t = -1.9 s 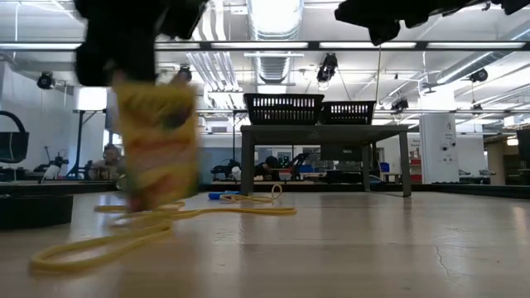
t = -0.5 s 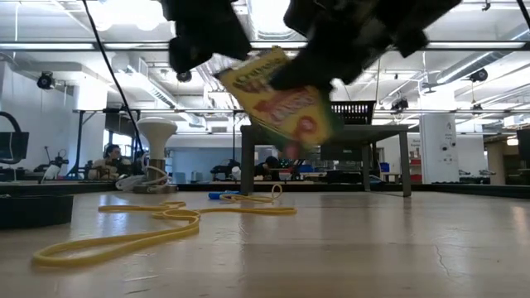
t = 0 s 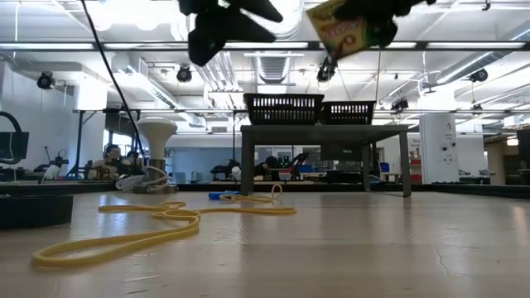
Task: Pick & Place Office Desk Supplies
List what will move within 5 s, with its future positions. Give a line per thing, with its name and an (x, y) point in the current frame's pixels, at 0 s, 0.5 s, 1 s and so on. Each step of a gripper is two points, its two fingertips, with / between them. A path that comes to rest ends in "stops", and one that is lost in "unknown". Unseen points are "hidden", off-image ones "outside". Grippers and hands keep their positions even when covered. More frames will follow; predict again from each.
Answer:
yellow crayon box: (341, 26) (348, 89) (341, 99) (341, 106) hidden hidden hidden hidden hidden hidden hidden
robot's left gripper: (276, 40)/(282, 21) (288, 30)/(293, 10) (288, 30)/(293, 10) (288, 30)/(293, 10) (288, 30)/(293, 10) (287, 31)/(293, 11) (252, 30)/(253, 9) (194, 111)/(198, 102) (205, 106)/(212, 99) (209, 101)/(217, 92) (191, 95)/(196, 84)
robot's right gripper: (335, 19)/(335, 22) (340, 84)/(341, 85) (333, 95)/(334, 97) (332, 96)/(335, 100) (332, 97)/(339, 105) (351, 78)/(357, 81) (354, 11)/(349, 20) (336, 92)/(325, 104) (237, 175)/(228, 178) (237, 194)/(231, 195) (237, 206)/(232, 205)

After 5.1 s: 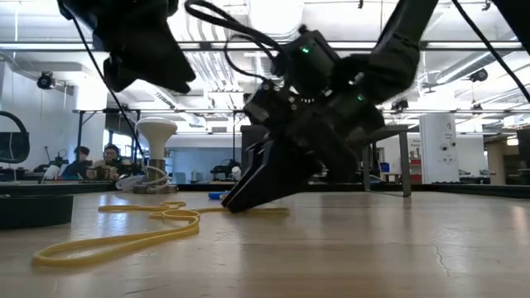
yellow rubber band: (222, 212) (234, 211) (250, 174) (267, 137) (281, 108) hidden hidden hidden hidden hidden hidden
black looped cable: hidden hidden hidden hidden hidden hidden hidden hidden hidden (17, 197) (38, 186)
robot's left gripper: (190, 90)/(195, 78) (190, 86)/(196, 73) (192, 84)/(198, 71) (194, 82)/(201, 69) (195, 82)/(201, 70) (195, 81)/(202, 68) (186, 85)/(192, 71) (13, 163)/(22, 161) outside outside (40, 168)/(40, 168)
robot's right gripper: (231, 212)/(226, 210) (252, 223)/(252, 223) (293, 99)/(293, 99) (280, 49)/(280, 49) (281, 100)/(281, 100) (289, 74)/(292, 74) (307, 28)/(306, 34) (328, 73)/(327, 77) (317, 53)/(316, 57) stops

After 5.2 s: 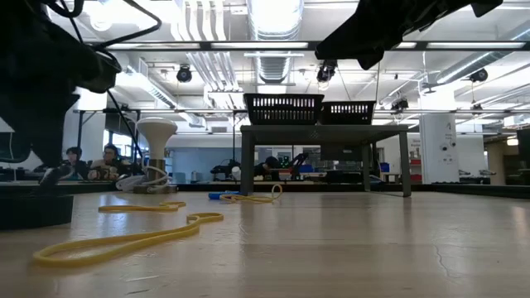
black looped cable: (53, 179) (117, 173) (141, 177) (137, 186) (134, 195) (150, 188) (166, 180) (269, 48) (287, 86) (275, 108) hidden
robot's left gripper: (58, 165)/(58, 165) (127, 143)/(127, 143) (126, 174)/(127, 174) (132, 183)/(144, 180) (142, 198)/(153, 192) (145, 203)/(153, 200) (163, 188)/(164, 188) (284, 20)/(284, 19) (289, 84)/(289, 83) (279, 110)/(281, 110) (277, 76)/(284, 72)
robot's right gripper: (317, 53)/(316, 56) (317, 53)/(316, 56) (317, 53)/(316, 56) (317, 53)/(316, 56) (316, 51)/(315, 54) (313, 59)/(312, 62) (329, 25)/(328, 29) outside (354, 34)/(356, 33) (349, 50)/(351, 49) (339, 41)/(341, 42)

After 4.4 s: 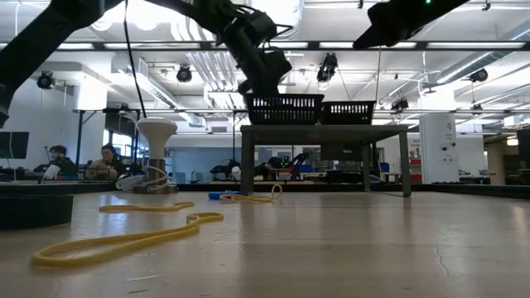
black tape roll: (31, 212) (31, 212) (31, 212) (31, 212) (31, 212) (31, 212) (57, 194) (196, 111) (275, 41) (286, 12) (292, 22)
robot's left gripper: (279, 109)/(280, 108) (277, 96)/(284, 94) (262, 10)/(263, 2) (100, 76)/(92, 65) (54, 135)/(28, 122) (69, 179)/(50, 170) (73, 205)/(69, 205) (246, 97)/(246, 97) (286, 36)/(286, 35) (291, 7)/(291, 7) (292, 2)/(292, 2)
robot's right gripper: (353, 48)/(355, 47) (342, 43)/(344, 44) (342, 34)/(343, 37) (328, 63)/(328, 67) (304, 54)/(304, 58) (304, 55)/(305, 59) (304, 56)/(305, 59) (308, 54)/(306, 63) (308, 35)/(305, 56) (304, 1)/(300, 24) outside/(268, 9)

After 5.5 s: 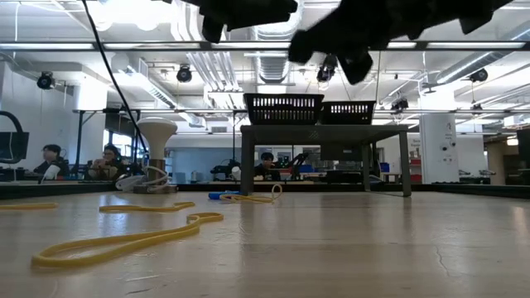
black tape roll: (301, 47) (286, 47) (305, 103) hidden hidden hidden hidden hidden hidden hidden hidden
blue marker: (224, 195) (224, 195) (224, 195) (224, 195) (224, 195) (224, 195) (224, 195) (216, 191) (215, 168) (259, 51) (300, 75)
robot's left gripper: (289, 15)/(295, 7) (238, 43)/(247, 26) (226, 56)/(233, 41) (226, 58)/(233, 42) (207, 85)/(216, 72) (187, 170)/(201, 165) (215, 182)/(228, 179) (213, 199)/(218, 198) (200, 169)/(201, 169) (260, 53)/(260, 53) (297, 68)/(297, 68)
robot's right gripper: (296, 43)/(296, 43) (282, 50)/(282, 50) (293, 110)/(293, 110) (303, 88)/(307, 92) (306, 25)/(305, 32) (375, 102)/(377, 104) stops

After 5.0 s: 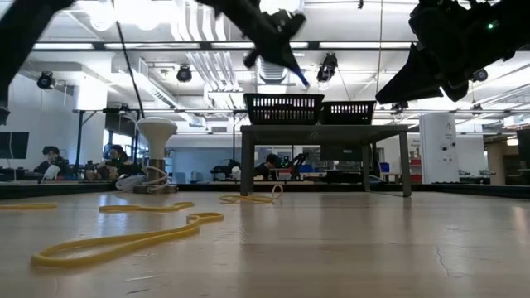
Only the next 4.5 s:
blue marker: (300, 75) (283, 108) hidden hidden hidden hidden hidden hidden hidden hidden
yellow rubber band: (253, 197) (253, 197) (253, 197) (253, 197) (253, 197) (253, 197) (253, 197) (252, 198) (295, 114) (287, 54)
robot's left gripper: (297, 68)/(297, 68) (288, 107)/(288, 107) (292, 110)/(298, 108) (277, 57)/(285, 50) (233, 38)/(236, 33) (168, 146)/(177, 144) (158, 136)/(167, 129) (160, 132)/(169, 124) (164, 127)/(173, 119) (166, 125)/(175, 117)
robot's right gripper: (377, 100)/(379, 101) (376, 98)/(378, 100) (375, 96)/(377, 98) (375, 96)/(377, 98) (370, 110)/(371, 111) (287, 150)/(291, 154) (246, 199)/(255, 195) (253, 206)/(254, 205) (285, 98)/(285, 98) (279, 17)/(279, 17)

